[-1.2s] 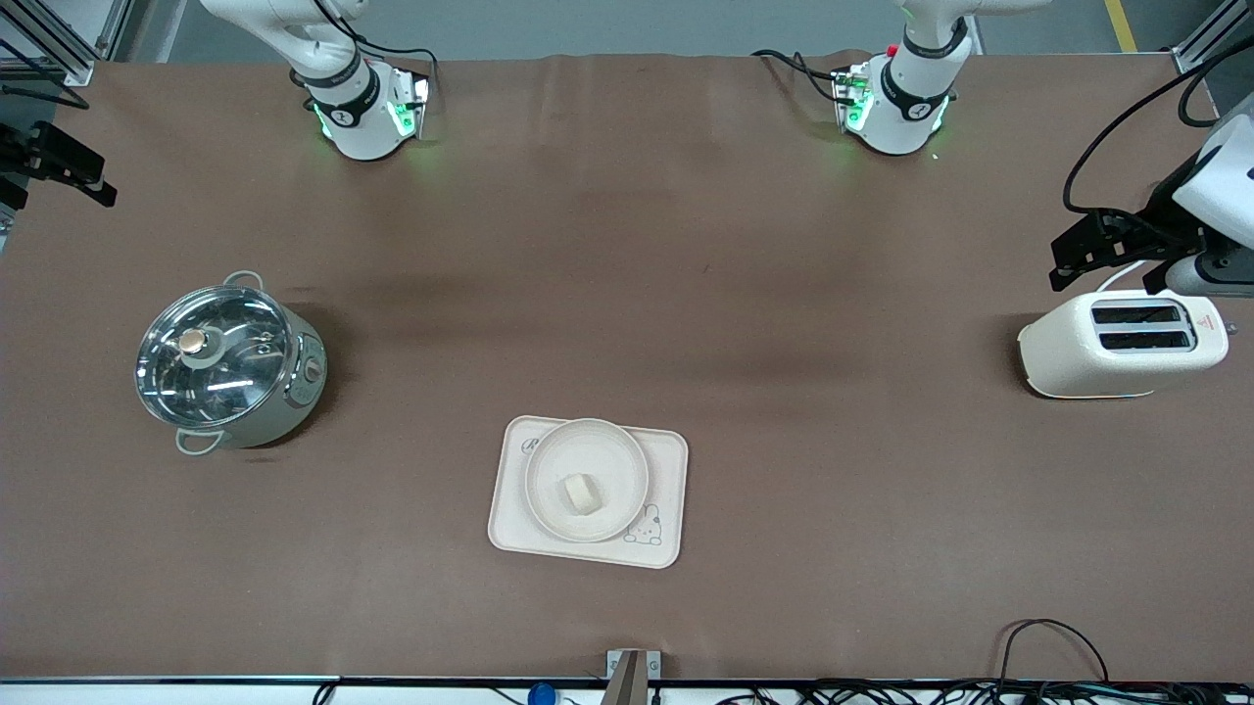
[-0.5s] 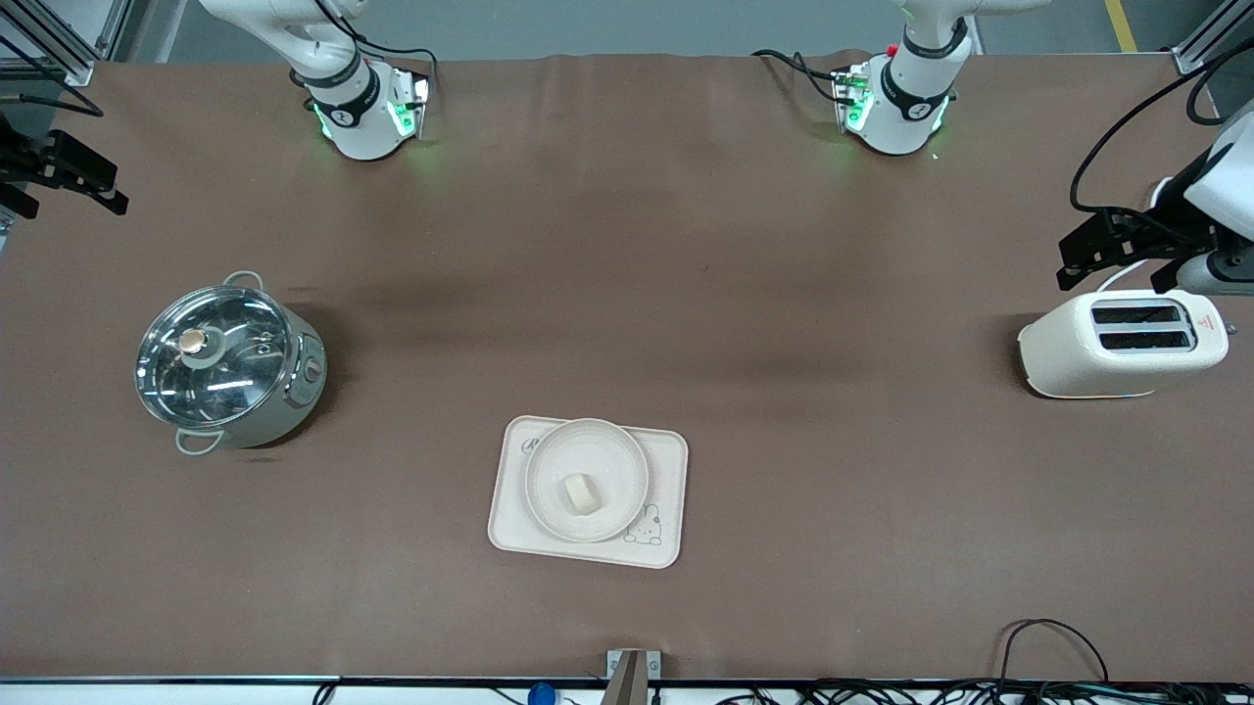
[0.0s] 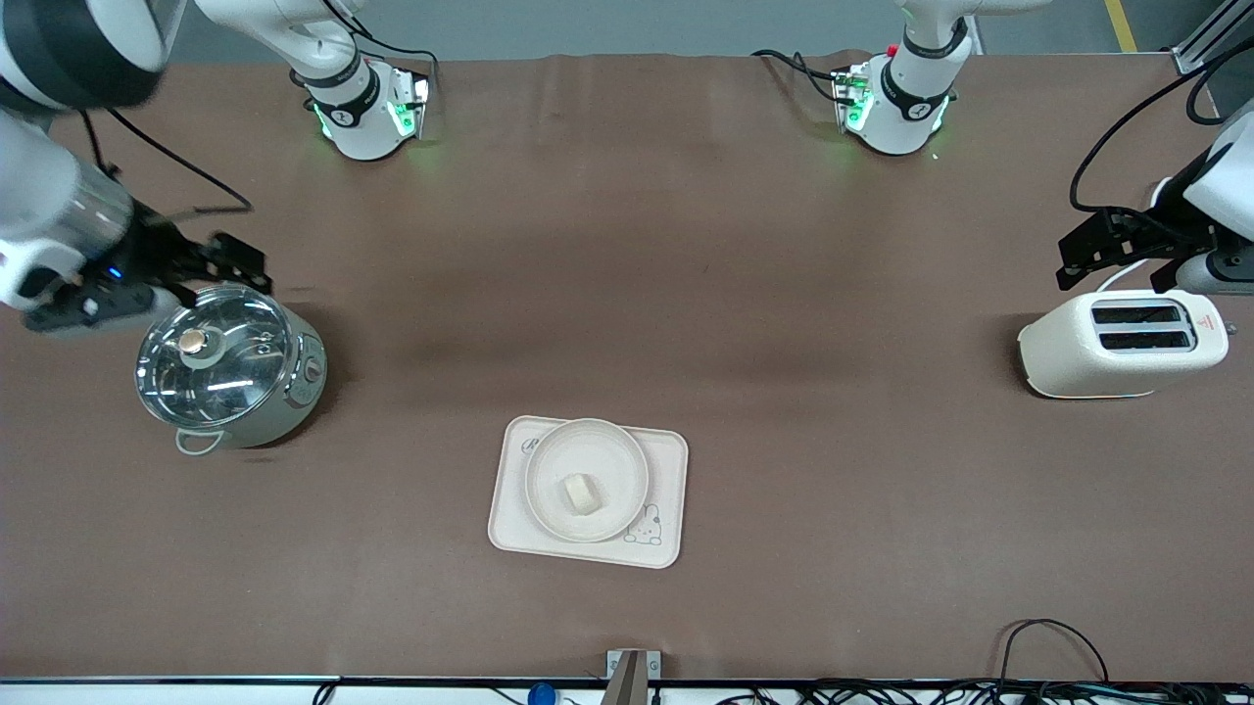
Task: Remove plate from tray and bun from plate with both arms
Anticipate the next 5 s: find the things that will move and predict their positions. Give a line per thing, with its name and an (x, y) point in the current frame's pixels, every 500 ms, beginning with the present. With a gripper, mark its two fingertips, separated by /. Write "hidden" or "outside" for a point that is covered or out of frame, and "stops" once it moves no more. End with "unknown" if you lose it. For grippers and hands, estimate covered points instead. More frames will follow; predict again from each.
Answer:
round white plate: (586, 478) (586, 478) (586, 478) (586, 481) (586, 484) (586, 487) (607, 408) (622, 347) stops
small white bun: (580, 493) (580, 493) (580, 493) (579, 496) (579, 499) (578, 501) (601, 421) (617, 361) stops
robot's left gripper: (1064, 284)/(1150, 286) (1062, 283)/(1148, 286) (1061, 283)/(1148, 286) (1061, 282)/(1147, 285) (1061, 282)/(1147, 285) (1061, 282)/(1147, 285) (1062, 282)/(1148, 285) (1061, 280)/(1147, 283) (1056, 272)/(1141, 275) (883, 294)/(957, 288) (655, 342)/(714, 327)
robot's right gripper: (198, 301)/(267, 288) (368, 392)/(424, 387) (478, 423)/(526, 431) (508, 466)/(551, 472) (515, 480)/(538, 482) (527, 489)/(530, 489) (544, 432)/(547, 432) (566, 347)/(569, 346) (537, 354)/(565, 349) (351, 348)/(413, 339) (185, 309)/(262, 307)

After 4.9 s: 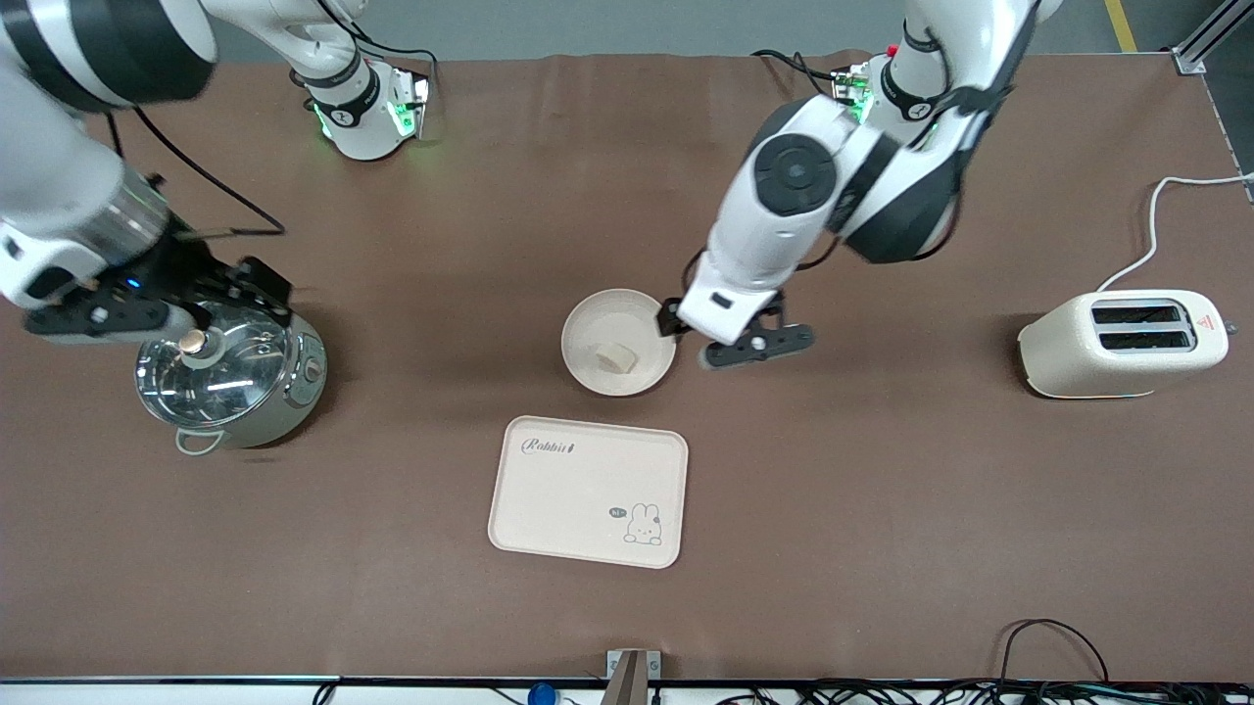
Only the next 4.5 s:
small white bun: (615, 356) (615, 356) (615, 356) hidden hidden hidden (899, 422) (872, 416) stops
robot's left gripper: (676, 336)/(737, 324) (602, 360)/(651, 339) (588, 360)/(630, 339) (603, 357)/(619, 349) (673, 353)/(680, 351) (869, 410)/(874, 410) (890, 417)/(911, 419) (881, 413)/(934, 418) (894, 408)/(954, 416) (956, 373)/(1035, 383)
robot's right gripper: (211, 324)/(285, 320) (56, 267)/(142, 265) (27, 264)/(113, 262) (32, 266)/(118, 263) (44, 272)/(129, 269) stops

